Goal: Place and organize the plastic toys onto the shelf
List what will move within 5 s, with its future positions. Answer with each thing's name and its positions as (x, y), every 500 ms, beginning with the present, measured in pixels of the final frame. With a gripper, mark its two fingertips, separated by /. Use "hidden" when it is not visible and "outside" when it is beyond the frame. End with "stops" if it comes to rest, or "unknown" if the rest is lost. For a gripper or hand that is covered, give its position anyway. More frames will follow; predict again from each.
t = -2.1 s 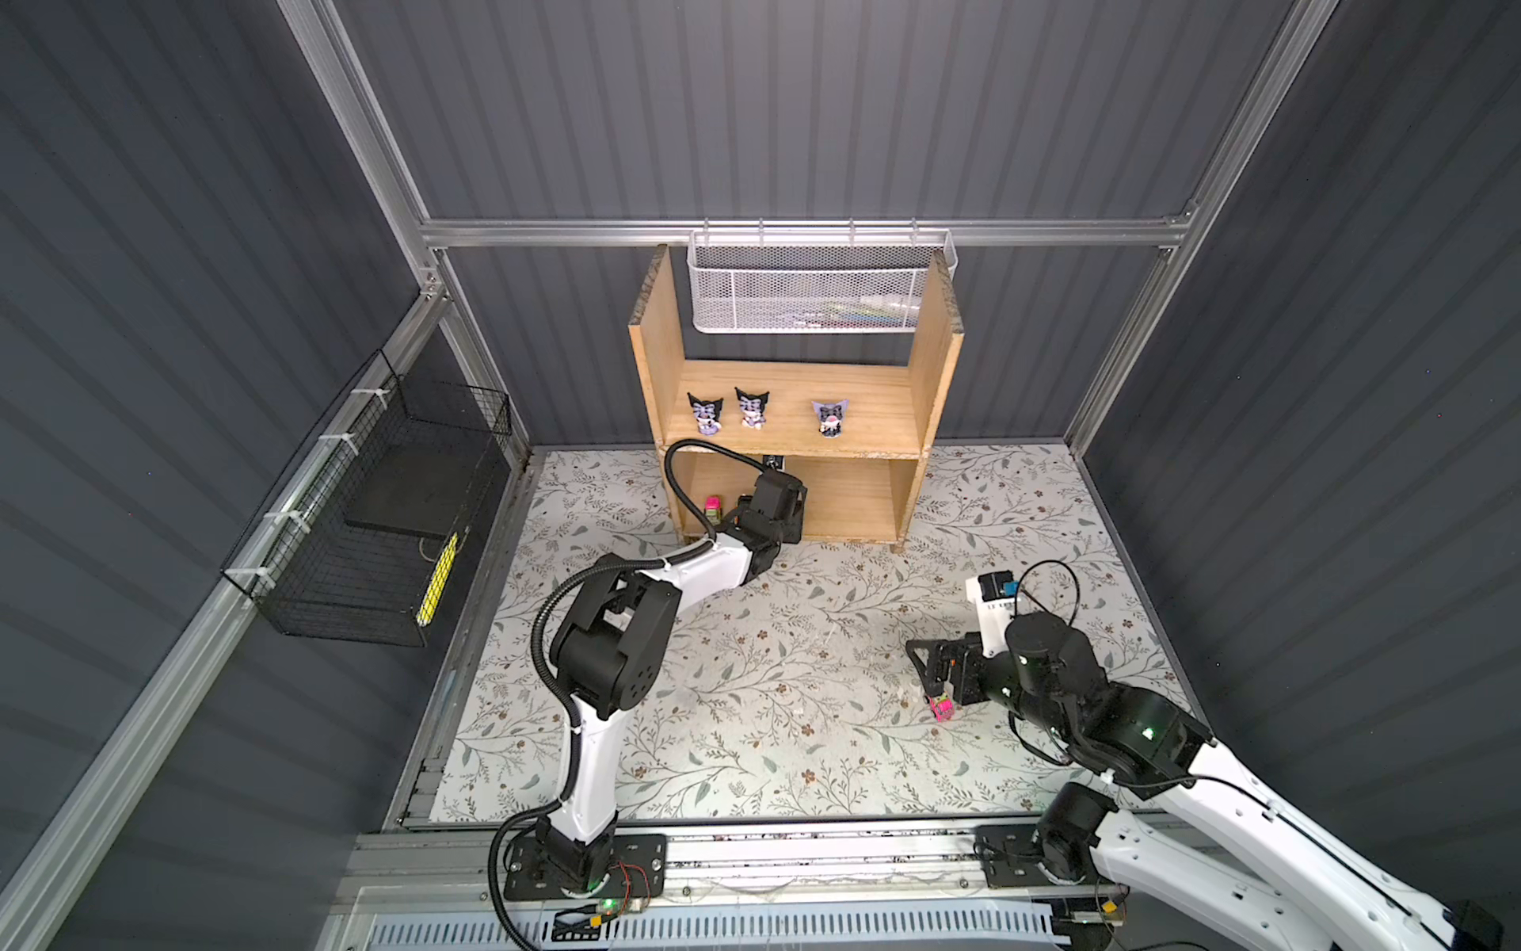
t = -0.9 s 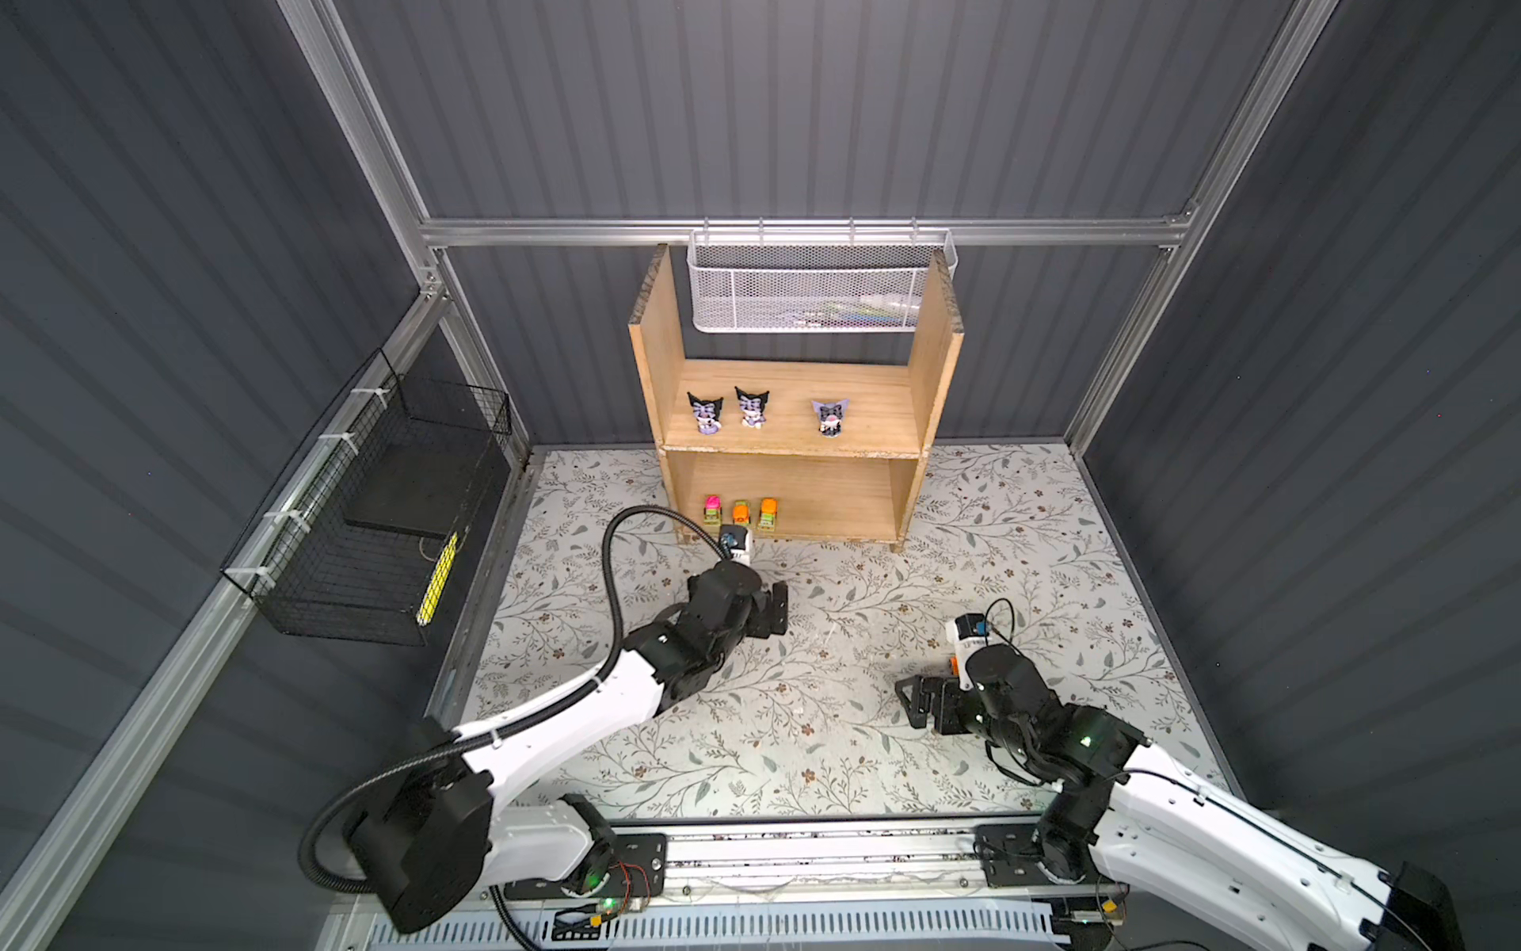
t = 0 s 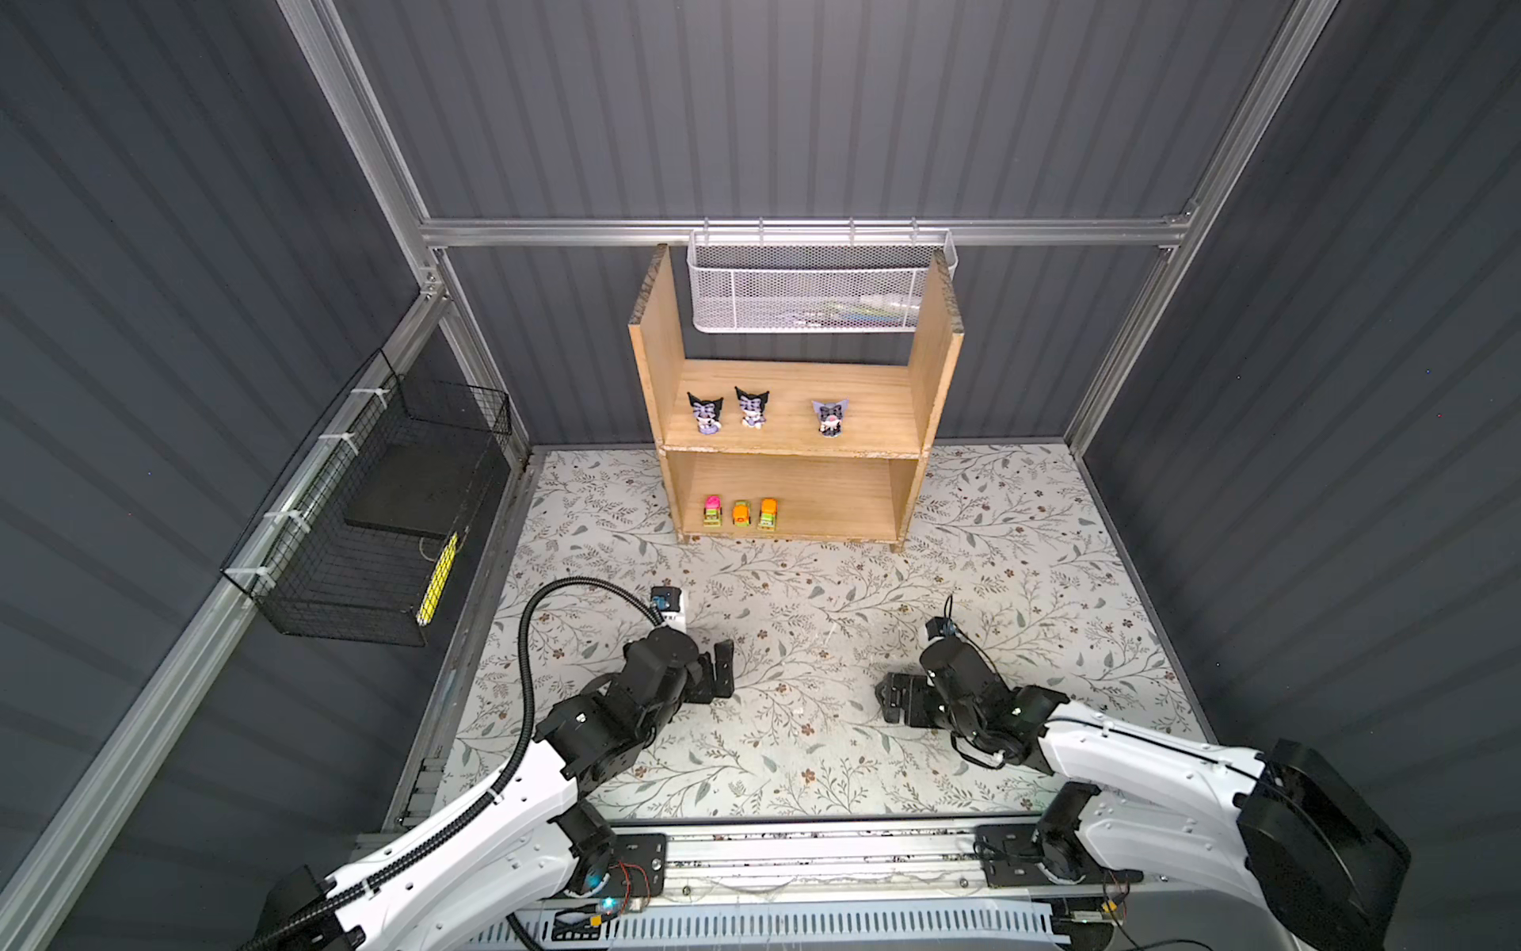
robot's right gripper: (878, 691)/(929, 695) (875, 692)/(919, 689) (881, 688)/(904, 685) (870, 674)/(888, 671) (852, 657)/(887, 649) (890, 694)/(926, 688) (885, 700)/(913, 695) (882, 695)/(896, 692) (860, 664)/(874, 661) (819, 599)/(832, 597) (794, 541)/(806, 539)

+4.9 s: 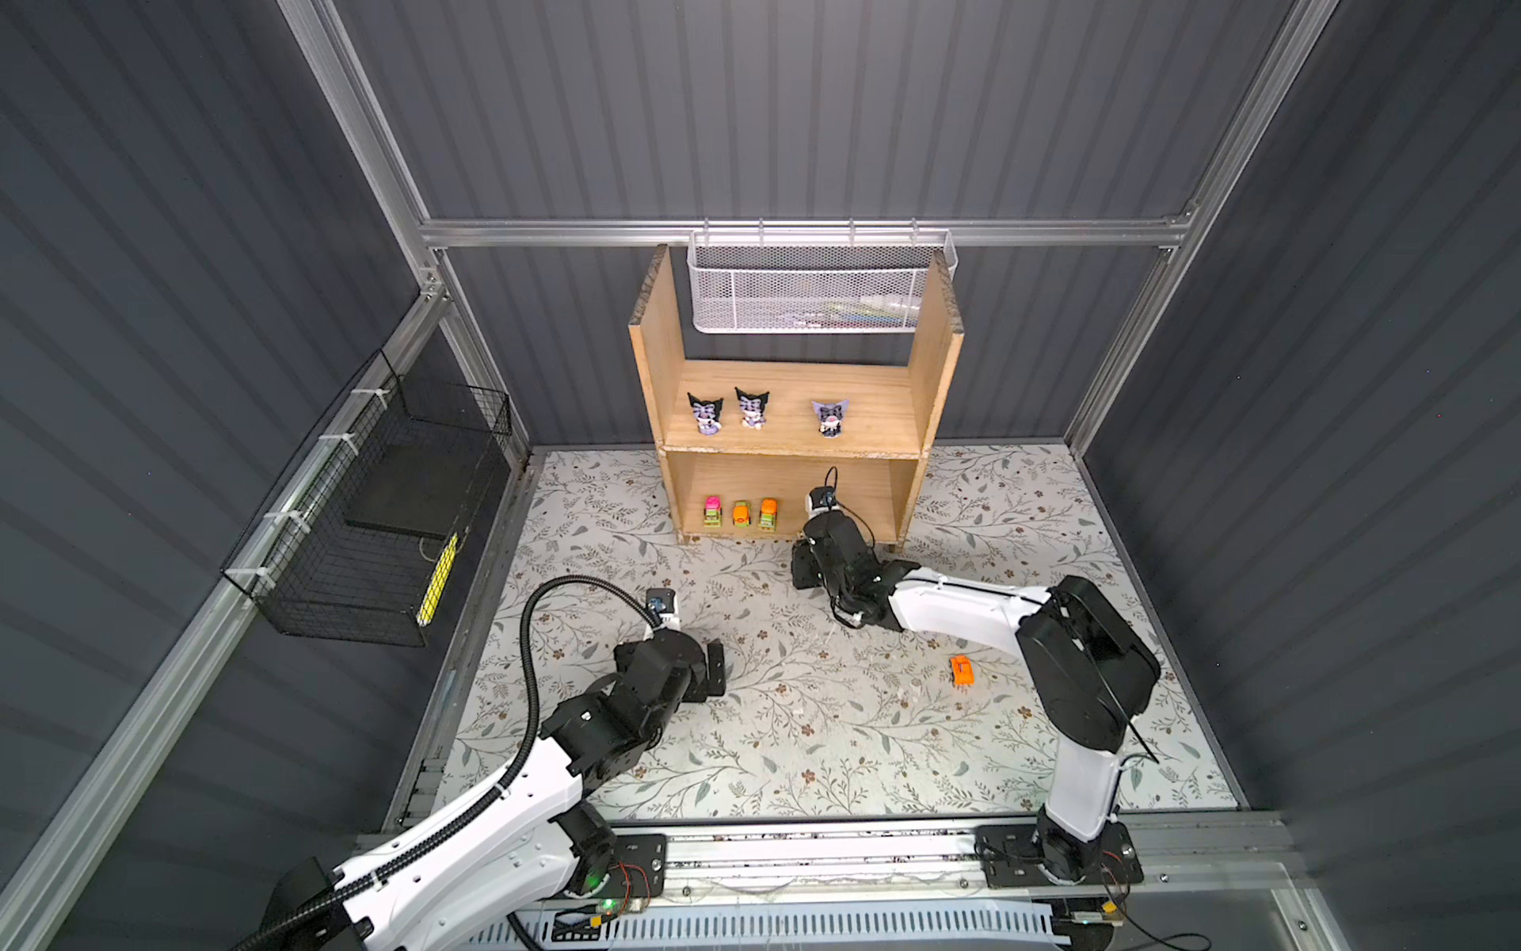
robot's left gripper: (655, 644)/(719, 644) (654, 639)/(718, 640) (648, 637)/(713, 639) (648, 636)/(713, 640) (649, 635)/(713, 639) (646, 637)/(711, 640) (649, 647)/(713, 645) (701, 661)/(760, 664) (772, 677)/(830, 695) (765, 666)/(825, 682) (736, 661)/(797, 676)
robot's right gripper: (795, 548)/(807, 547) (787, 527)/(799, 526) (783, 515)/(796, 515) (783, 515)/(804, 515) (779, 517)/(810, 516) (783, 530)/(821, 529) (797, 573)/(838, 570) (869, 617)/(917, 617) (922, 647)/(976, 659) (934, 656)/(987, 674) (932, 661)/(969, 673)

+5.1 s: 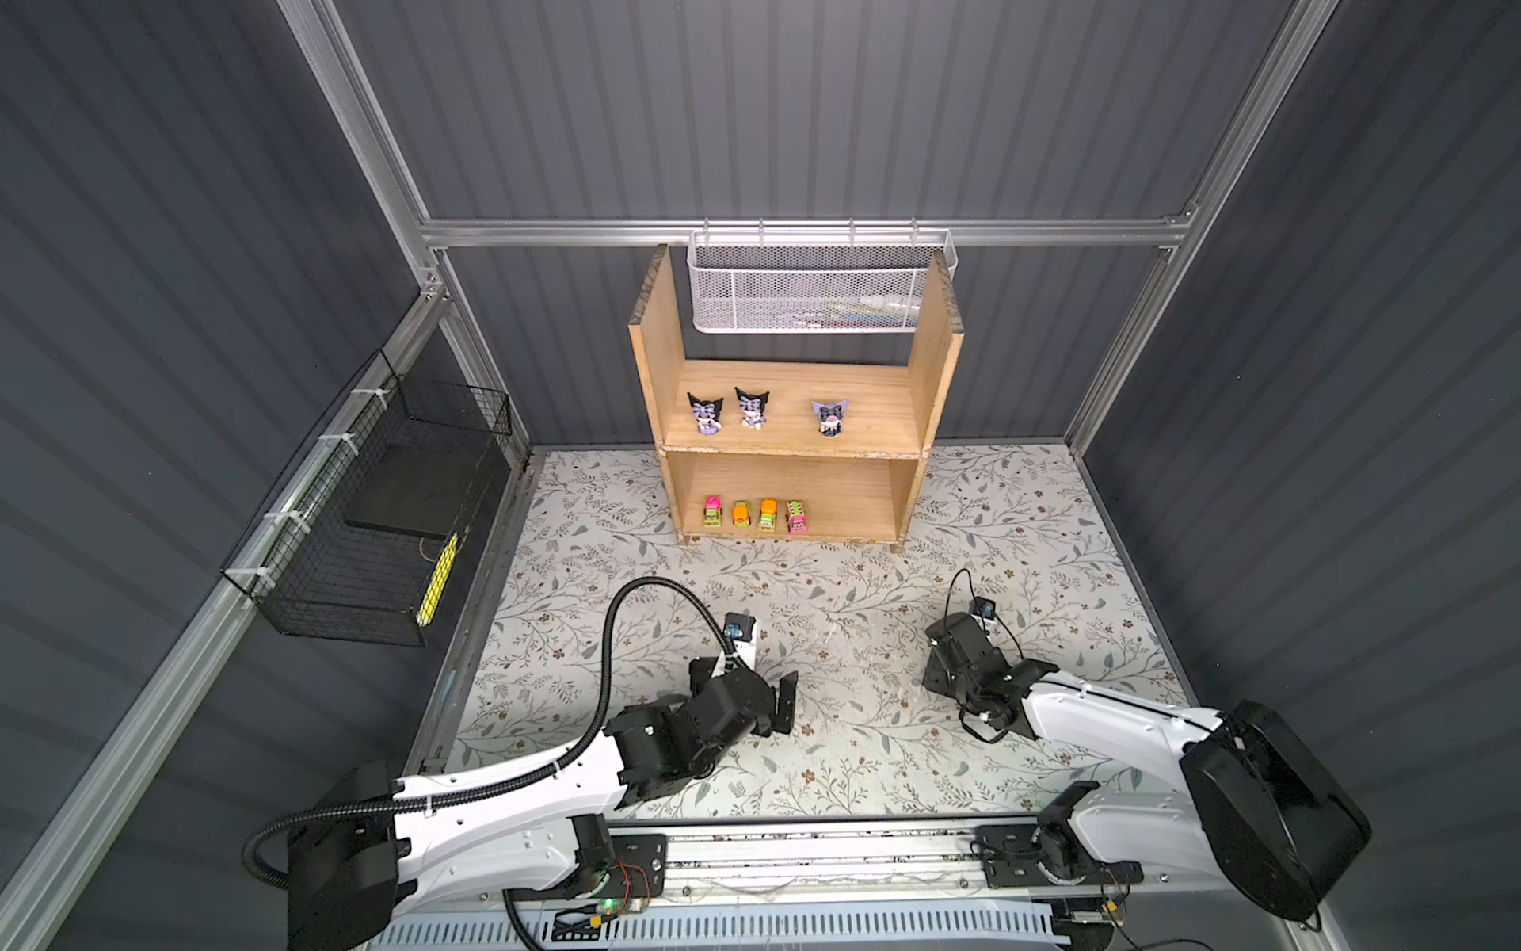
robot's left gripper: (734, 661)/(796, 676) (730, 661)/(792, 677) (726, 662)/(788, 678) (727, 661)/(788, 681) (729, 657)/(790, 678) (730, 654)/(792, 675) (728, 654)/(790, 675) (716, 654)/(779, 672) (714, 657)/(777, 673) (707, 659)/(770, 675) (684, 662)/(749, 674)
robot's right gripper: (934, 661)/(964, 670) (934, 659)/(956, 666) (932, 624)/(973, 638) (942, 631)/(986, 646) (932, 654)/(966, 666) (933, 646)/(951, 652) (903, 637)/(918, 639) (872, 633)/(902, 635) (877, 638)/(901, 638) (877, 637)/(890, 636) (842, 580)/(854, 579)

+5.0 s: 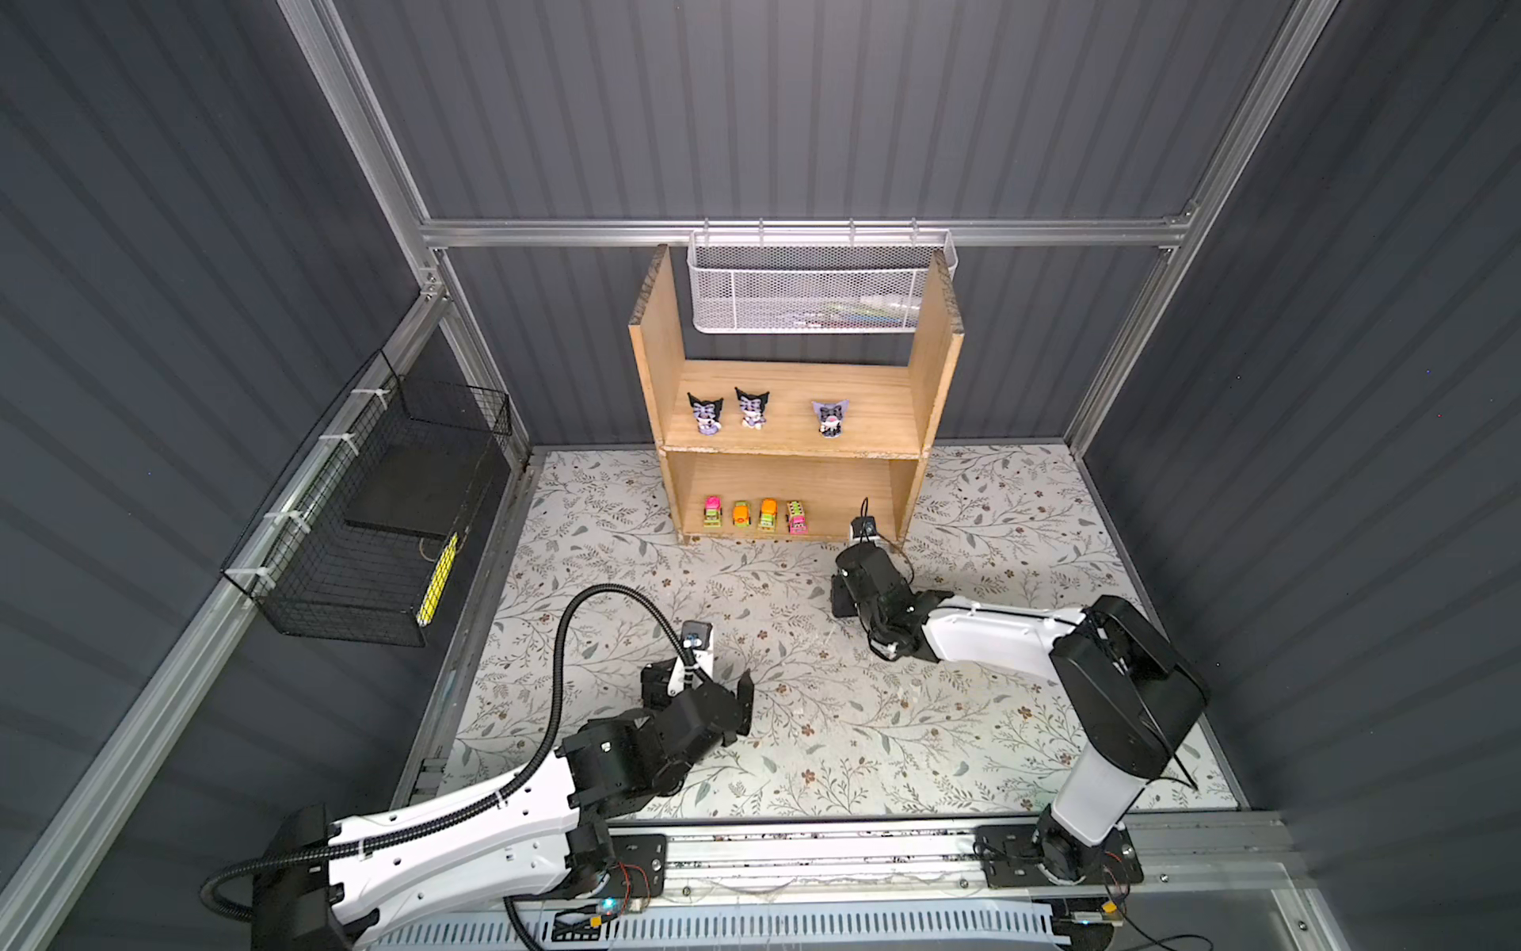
robot's left gripper: (682, 662)/(748, 674) (663, 660)/(730, 670) (656, 660)/(723, 669) (655, 659)/(722, 668) (652, 660)/(720, 668) (650, 657)/(719, 666) (648, 622)/(717, 632) (611, 589)/(674, 584) (562, 580)/(621, 567) (568, 592)/(624, 579) (585, 583)/(640, 575)
robot's right gripper: (841, 576)/(854, 574) (834, 525)/(846, 524) (829, 521)/(842, 520) (821, 519)/(847, 518) (815, 522)/(855, 520) (830, 563)/(879, 559) (891, 586)/(950, 582) (975, 572)/(1046, 572) (1012, 555)/(1078, 569) (997, 560)/(1058, 569) (987, 564)/(1045, 569)

